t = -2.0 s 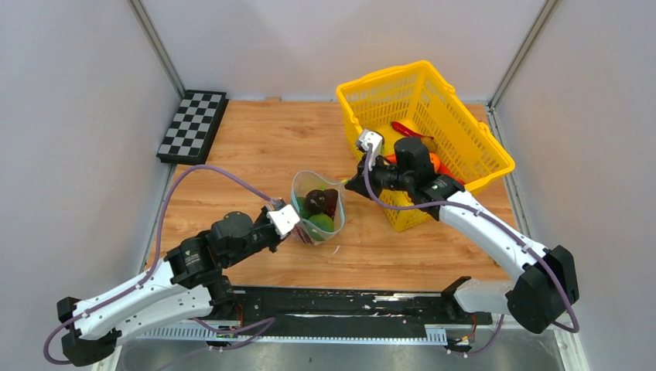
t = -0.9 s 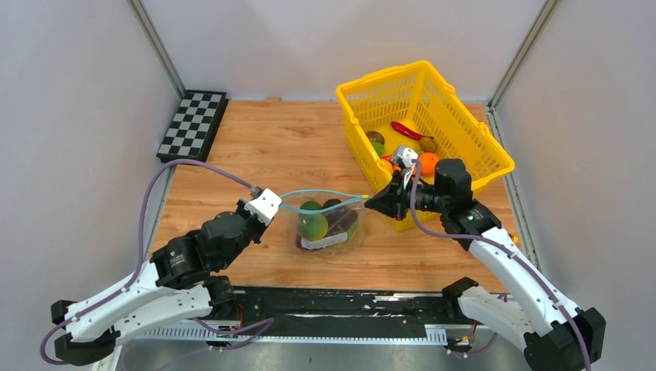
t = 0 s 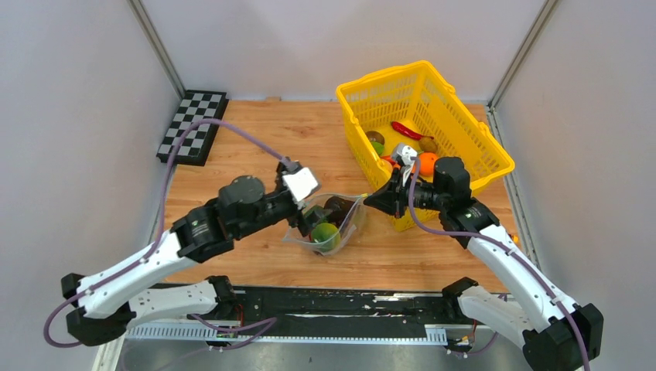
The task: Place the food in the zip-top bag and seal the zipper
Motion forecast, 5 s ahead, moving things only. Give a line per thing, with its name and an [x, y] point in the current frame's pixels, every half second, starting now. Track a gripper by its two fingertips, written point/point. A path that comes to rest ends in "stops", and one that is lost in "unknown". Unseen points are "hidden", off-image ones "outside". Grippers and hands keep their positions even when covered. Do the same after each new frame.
clear zip-top bag with food: [327, 222] [327, 223] [327, 224] [327, 225] [326, 228] [323, 233] [325, 241] [325, 244] stops
robot's left gripper: [312, 178]/[331, 209] [347, 179]/[361, 211] [344, 189]/[357, 220] [336, 204]/[346, 224] [336, 217]/[336, 217] [329, 218]/[329, 218] [327, 227]/[327, 227] [328, 229]/[328, 229] [328, 231]/[328, 231] [328, 231]/[328, 231] [343, 212]/[347, 225]
robot's right gripper: [364, 200]/[364, 200] [364, 200]/[364, 200] [364, 200]/[365, 199] [364, 198]/[364, 198] [363, 199]/[364, 198] [363, 213]/[365, 201] [360, 233]/[361, 211] [352, 231]/[352, 223] [351, 227]/[351, 222] stops

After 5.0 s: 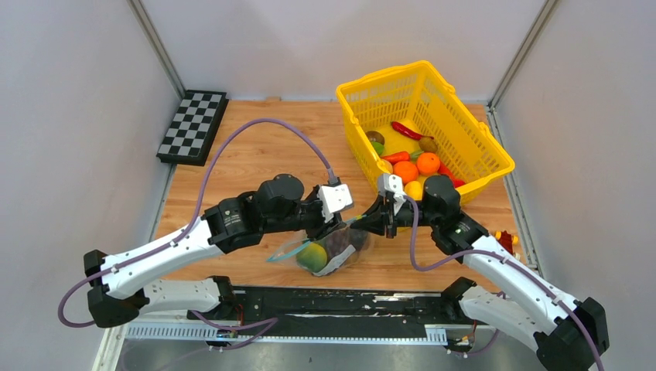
robot's left gripper: [342, 212]/[346, 226] [360, 213]/[363, 226] [362, 218]/[362, 219] [356, 216]/[356, 217] [347, 218]/[347, 219] [346, 225]/[346, 226] [345, 226]/[346, 227] [334, 226]/[334, 227] [319, 228]/[319, 228] [329, 228]/[329, 229] [328, 225]/[329, 226]
robot's right gripper: [349, 225]/[349, 224] [349, 225]/[349, 224] [349, 224]/[349, 223] [350, 223]/[350, 222] [351, 223]/[351, 222] [349, 227]/[349, 210] [350, 225]/[350, 224] [356, 208]/[357, 207] [351, 217]/[354, 200] [345, 229]/[343, 213] [344, 217]/[344, 215]

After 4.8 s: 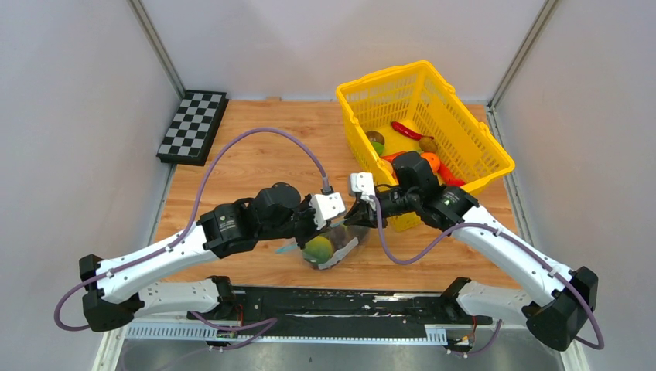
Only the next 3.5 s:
clear zip-top bag with food: [329, 242] [338, 237] [342, 227] [343, 224] [342, 224] [328, 208] [310, 201] [307, 216]
robot's left gripper: [330, 227]/[331, 228] [317, 225]/[317, 226] [301, 223]/[302, 224] [296, 219]/[296, 220] [285, 207]/[299, 224] [273, 179]/[302, 201] [252, 179]/[285, 192] [256, 177]/[288, 188]
robot's right gripper: [344, 223]/[344, 219] [349, 209]/[349, 207] [354, 196]/[354, 195] [354, 196]/[354, 195] [351, 199]/[352, 198] [337, 190]/[338, 189] [315, 170]/[315, 169] [324, 236]/[324, 219]

